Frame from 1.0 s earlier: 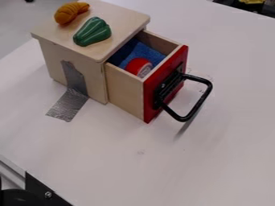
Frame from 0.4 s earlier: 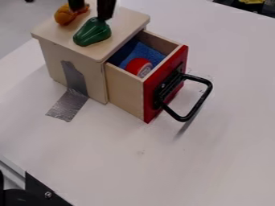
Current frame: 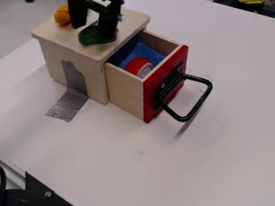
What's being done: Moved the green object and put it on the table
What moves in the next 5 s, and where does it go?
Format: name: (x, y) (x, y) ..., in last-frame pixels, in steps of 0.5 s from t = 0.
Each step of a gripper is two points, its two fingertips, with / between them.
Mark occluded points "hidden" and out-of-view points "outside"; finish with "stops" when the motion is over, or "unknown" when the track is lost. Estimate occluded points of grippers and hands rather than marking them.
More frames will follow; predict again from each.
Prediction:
green toy pepper: (98, 33) (97, 29) (99, 26) (99, 26) (99, 26) (102, 23) (104, 21) (110, 19) (111, 13) (63, 64) (49, 111)
black robot gripper: (79, 27)/(107, 38) (71, 30)/(91, 40) (71, 34)/(80, 42) (70, 25)/(78, 34) (78, 12)/(83, 23) (84, 18)/(90, 29) (91, 24)/(97, 36) (93, 23)/(98, 34) (90, 19)/(95, 30) (42, 72)/(46, 84) (33, 122)/(37, 134)

